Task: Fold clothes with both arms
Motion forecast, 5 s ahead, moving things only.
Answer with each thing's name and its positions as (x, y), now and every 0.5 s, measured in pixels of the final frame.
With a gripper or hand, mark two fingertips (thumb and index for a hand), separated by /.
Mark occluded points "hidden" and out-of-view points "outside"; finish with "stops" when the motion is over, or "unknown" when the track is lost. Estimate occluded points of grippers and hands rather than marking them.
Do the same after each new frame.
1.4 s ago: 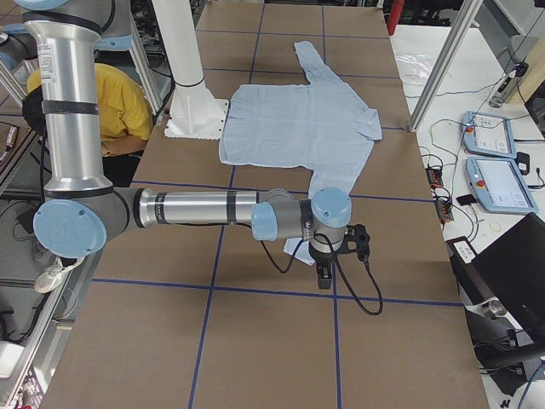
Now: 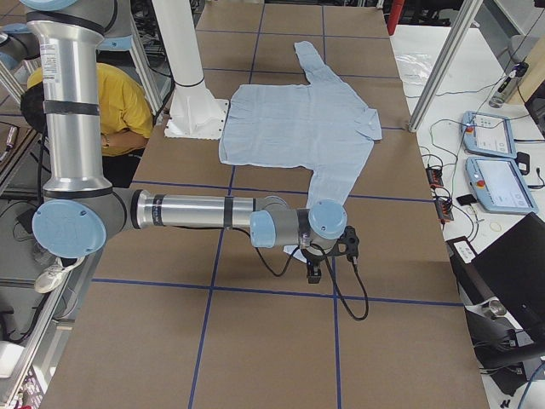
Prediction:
hand on the right: outside outside outside (75, 147)/(68, 151) (76, 146)/(69, 150) (76, 145)/(69, 149) (76, 145)/(69, 149) (75, 144)/(68, 149) (77, 141)/(68, 146) (79, 138)/(68, 143) (80, 135)/(68, 141)
robot's right gripper: (308, 247)/(310, 276) (317, 251)/(317, 278) (316, 249)/(314, 274) (315, 247)/(313, 271) (312, 250)/(311, 273) (310, 252)/(308, 271) (312, 250)/(311, 265) (313, 250)/(313, 251) (319, 223)/(319, 224) (324, 171)/(324, 171) (344, 119)/(344, 119)

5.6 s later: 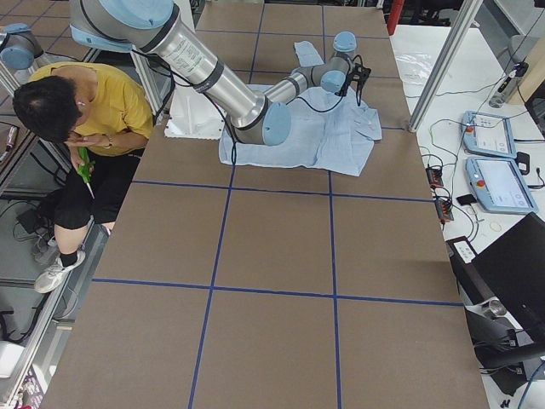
robot's left gripper: outside outside (317, 12)/(314, 19) (316, 30)/(314, 36) (311, 38)/(310, 43) (309, 42)/(307, 47) (308, 44)/(306, 47) (311, 44)/(311, 44) (322, 43)/(322, 43) (329, 65)/(329, 65) (333, 101)/(333, 101)
robot's right gripper: (342, 92)/(342, 92) (339, 84)/(335, 92) (340, 73)/(331, 88) (343, 74)/(334, 90) (344, 79)/(334, 95) (358, 101)/(346, 117) (362, 118)/(351, 137) (371, 123)/(360, 143) (369, 153)/(361, 176) (358, 185)/(355, 210) (354, 193)/(353, 218)

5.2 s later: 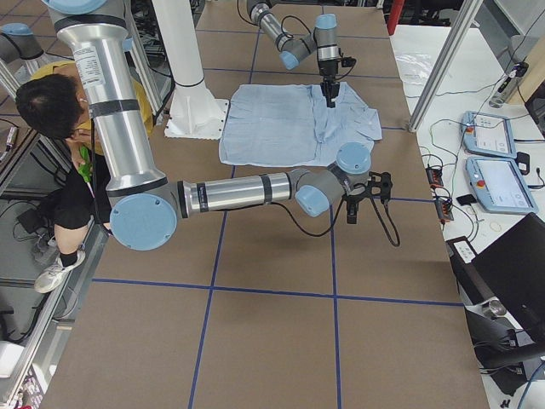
hand on the left: (84, 162)/(80, 170) (83, 162)/(79, 170) (82, 162)/(78, 170) (81, 161)/(76, 170) (80, 160)/(76, 169) (77, 158)/(74, 169) (76, 157)/(73, 167) (75, 156)/(71, 165) (73, 154)/(70, 163) (75, 150)/(71, 158) (77, 146)/(72, 153)
hand on the right: (75, 132)/(66, 140) (77, 139)/(71, 147) (79, 146)/(75, 155) (82, 154)/(79, 162) (87, 163)/(80, 169) (85, 164)/(78, 170) (88, 165)/(81, 171) (90, 166)/(85, 173) (92, 167)/(88, 175) (90, 171)/(87, 178) (88, 174)/(85, 182)
robot's left gripper: (331, 108)/(332, 108) (321, 106)/(329, 107) (313, 95)/(320, 94) (315, 90)/(321, 90) (316, 89)/(322, 90) (316, 89)/(321, 90) (315, 89)/(321, 90) (315, 89)/(321, 90) (315, 89)/(320, 91) (297, 90)/(302, 92) (268, 81)/(271, 87)
robot's right gripper: (354, 194)/(352, 219) (351, 189)/(349, 213) (321, 169)/(314, 189) (274, 147)/(263, 161) (241, 145)/(229, 157) (233, 151)/(221, 162) (232, 156)/(223, 164) (234, 157)/(226, 165) (230, 162)/(230, 162) (231, 157)/(231, 157) (232, 156)/(232, 156)

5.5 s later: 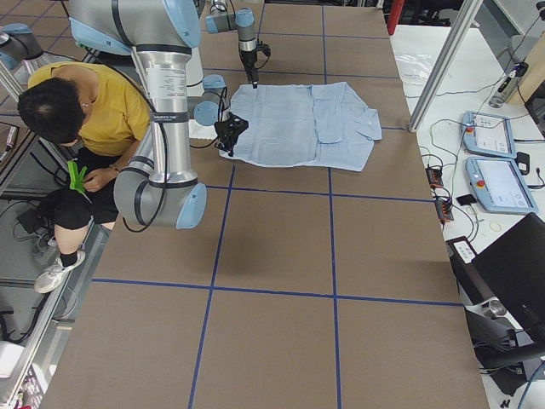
light blue shirt: (299, 126) (299, 126) (299, 126) (299, 126) (299, 126) (300, 124) (306, 123) (318, 123) (329, 124) (338, 124) (339, 125)
robot's left gripper: (252, 83)/(256, 89) (246, 82)/(251, 89) (243, 84)/(247, 91) (242, 85)/(246, 91) (244, 89)/(244, 89) (242, 82)/(242, 82) (265, 70)/(265, 70) (294, 58)/(294, 58) (324, 59)/(324, 59) (349, 69)/(349, 69) (356, 80)/(356, 80)
robot's right gripper: (232, 156)/(232, 156) (232, 157)/(232, 157) (232, 156)/(231, 156) (232, 156)/(232, 156) (232, 156)/(231, 156) (236, 152)/(236, 152) (261, 135)/(261, 135) (297, 126)/(297, 126) (328, 134)/(328, 135) (354, 145)/(354, 146) (359, 157)/(359, 157)

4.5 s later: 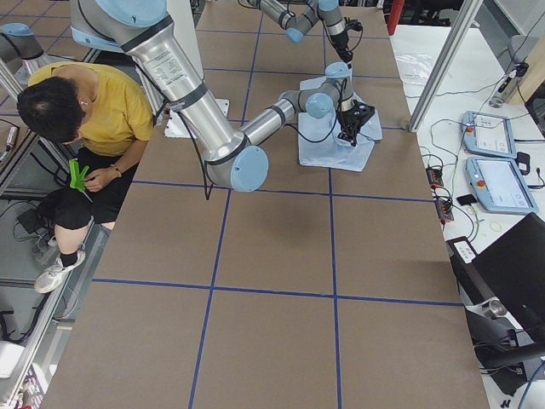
light blue shirt: (338, 124) (339, 125) (339, 126) (340, 127) (340, 127) (340, 127) (340, 127) (340, 127) (338, 128) (331, 130) (307, 137)
robot's left gripper: (350, 70)/(350, 70) (356, 80)/(356, 80) (357, 82)/(357, 82) (358, 83)/(358, 83) (357, 79)/(360, 81) (355, 74)/(358, 76) (355, 71)/(357, 73) (355, 68)/(358, 70) stops
robot's right gripper: (355, 146)/(354, 146) (359, 157)/(359, 157) (362, 162)/(362, 162) (364, 161)/(361, 165) (358, 152)/(350, 162) (326, 150)/(314, 164) (312, 155)/(300, 167) (313, 155)/(303, 165) (311, 158)/(308, 162) (299, 154)/(299, 154) (257, 150)/(257, 150)

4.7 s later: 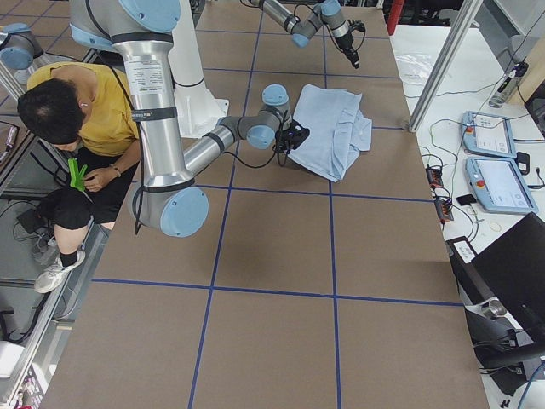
light blue shirt: (329, 131) (296, 140) (282, 144) (278, 145) (275, 146) (276, 145) (280, 142) (285, 139) (297, 133) (308, 126) (315, 123)
hand on the left: (77, 145)/(71, 150) (78, 145)/(72, 151) (81, 144)/(73, 149) (83, 143)/(75, 144) (85, 141)/(77, 140) (86, 142)/(77, 139) (85, 145)/(77, 141) (85, 149)/(77, 143) (82, 151)/(74, 146) (79, 153)/(71, 148) (77, 154)/(69, 150)
robot's left gripper: (355, 67)/(358, 69) (351, 66)/(354, 67) (330, 66)/(333, 66) (299, 82)/(305, 82) (284, 96)/(290, 99) (283, 101)/(288, 104) (287, 103)/(290, 105) (306, 98)/(306, 98) (346, 94)/(346, 94) (364, 89)/(368, 91) (355, 69)/(359, 71)
robot's right gripper: (288, 153)/(288, 153) (237, 146)/(237, 146) (195, 137)/(191, 140) (239, 130)/(224, 141) (284, 131)/(267, 144) (289, 133)/(273, 147) (289, 134)/(273, 147) (289, 134)/(273, 148) (292, 131)/(277, 145) (296, 122)/(281, 137) (284, 114)/(273, 128)

